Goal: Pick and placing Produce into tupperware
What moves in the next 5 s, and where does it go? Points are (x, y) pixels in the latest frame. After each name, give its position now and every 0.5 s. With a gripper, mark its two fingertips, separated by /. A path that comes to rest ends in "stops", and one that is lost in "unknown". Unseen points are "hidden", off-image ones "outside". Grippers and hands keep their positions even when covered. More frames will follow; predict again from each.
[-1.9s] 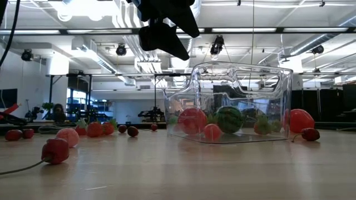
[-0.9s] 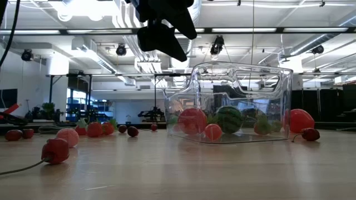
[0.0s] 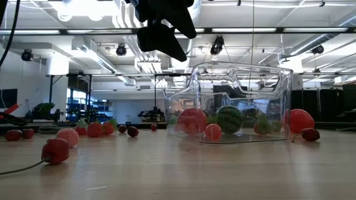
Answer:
yellow toy pineapple: hidden hidden hidden hidden (237, 91) (233, 119) (228, 124) stops
robot's left gripper: (183, 60)/(191, 40) (178, 63)/(185, 45) (157, 31)/(161, 13) (124, 45)/(124, 30) (96, 48)/(98, 31) (99, 56)/(100, 41) (103, 59)/(103, 46) (58, 79)/(66, 72) (24, 104)/(35, 106) (19, 124)/(33, 125) (19, 133)/(30, 135)
robot's right gripper: outside outside outside (308, 22)/(321, 37) (226, 52)/(241, 62) (296, 52)/(308, 63) outside outside outside outside outside

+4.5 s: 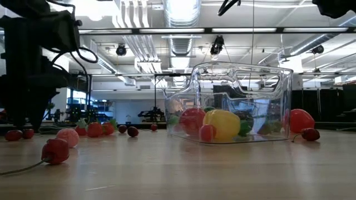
robot's left gripper: (19, 124)/(33, 125) (19, 133)/(30, 135) (21, 135)/(28, 137) (33, 131)/(36, 131) (129, 61)/(130, 59) (174, 65)/(175, 63) (180, 74)/(187, 70) (106, 77)/(111, 75) (124, 45)/(130, 35) (111, 58)/(116, 50) (116, 67)/(120, 61)
robot's right gripper: outside outside outside outside (355, 57)/outside (286, 15)/(319, 33) (277, 5)/(307, 26) (295, 31)/(328, 40) (298, 66)/(322, 64) (290, 100)/(313, 99) (282, 111)/(310, 109)

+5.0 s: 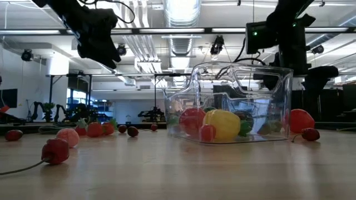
large red toy fruit: (299, 121) (300, 121) (299, 121) (288, 110) (224, 46) (236, 116) stops
red toy strawberry: (81, 128) (81, 128) (81, 128) (81, 128) (81, 128) (81, 128) (81, 128) (81, 128) (81, 128) (83, 126) (96, 112)
robot's left gripper: (116, 67)/(120, 61) (115, 66)/(119, 59) (115, 66)/(119, 59) (115, 66)/(119, 60) (115, 66)/(119, 60) (110, 71)/(114, 65) (76, 101)/(79, 104) (81, 123)/(74, 129) (87, 126)/(81, 131) (86, 128)/(82, 131) (96, 114)/(93, 116)
robot's right gripper: (282, 111)/(310, 109) (292, 130)/(319, 123) (287, 131)/(306, 127) (280, 123)/(300, 121) (209, 47)/(227, 62) (207, 79)/(228, 86) (187, 33)/(206, 41) (185, 28)/(201, 37) (186, 33)/(203, 43) stops

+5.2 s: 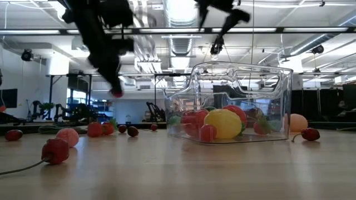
red toy strawberry: (117, 92) (172, 54) hidden hidden hidden hidden hidden hidden hidden hidden hidden
robot's left gripper: (122, 90)/(122, 90) (175, 56)/(177, 50) (191, 91)/(202, 81) (106, 72)/(116, 68) (29, 98)/(39, 99) (9, 119)/(18, 122) (15, 125)/(22, 127) (7, 126)/(12, 128) (4, 134)/(11, 136) (6, 134)/(9, 135) (90, 105)/(93, 105)
robot's right gripper: (201, 32)/(219, 38) (238, 2)/(255, 9) (251, 4)/(264, 11) (246, 14)/(256, 20) (231, 20)/(243, 27) (227, 27)/(239, 32) (227, 27)/(239, 32) (227, 27)/(239, 31) (227, 27)/(239, 31) (227, 27)/(239, 31) (229, 22)/(241, 28)

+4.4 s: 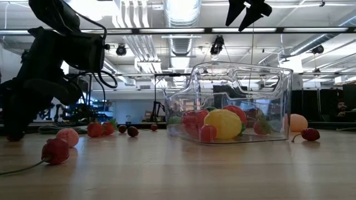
pale orange toy peach: (296, 123) (296, 123) (296, 123) (296, 123) (296, 123) (296, 123) (296, 123) (296, 123) (296, 123) (298, 123) (271, 81)
robot's left gripper: (6, 134)/(9, 135) (66, 118)/(69, 118) (169, 59)/(170, 57) (185, 80)/(192, 74) (91, 75)/(102, 72) (116, 72)/(126, 66) (109, 81)/(118, 76) (107, 86)/(116, 81) stops
robot's right gripper: (227, 27)/(239, 31) (228, 26)/(240, 30) (239, 10)/(251, 17) (254, 1)/(265, 10) (252, 6)/(262, 13) (265, 50)/(276, 49) (299, 101)/(300, 98) (296, 117)/(295, 114) (300, 129)/(298, 125) (300, 128)/(299, 125) (281, 93)/(283, 97)

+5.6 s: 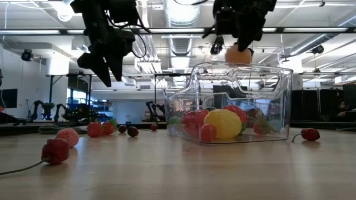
yellow toy pineapple: (224, 124) (224, 124) (234, 125) stops
large red toy fruit: (234, 117) (234, 117) (226, 118) stops
pale orange toy peach: (238, 56) (222, 67) (239, 119) stops
small yellow toy fruit: hidden hidden hidden hidden hidden hidden hidden hidden hidden (95, 82) (172, 57)
robot's left gripper: (110, 85)/(119, 81) (108, 84)/(117, 78) (56, 80)/(69, 77) outside/(6, 79) outside/(4, 115) outside outside outside outside (99, 82)/(102, 80) (173, 57)/(175, 54)
robot's right gripper: (240, 53)/(236, 68) (227, 52)/(219, 71) (236, 58)/(234, 73) (247, 34)/(250, 41) (260, 19)/(265, 29) (259, 23)/(263, 31) (256, 27)/(261, 35) stops

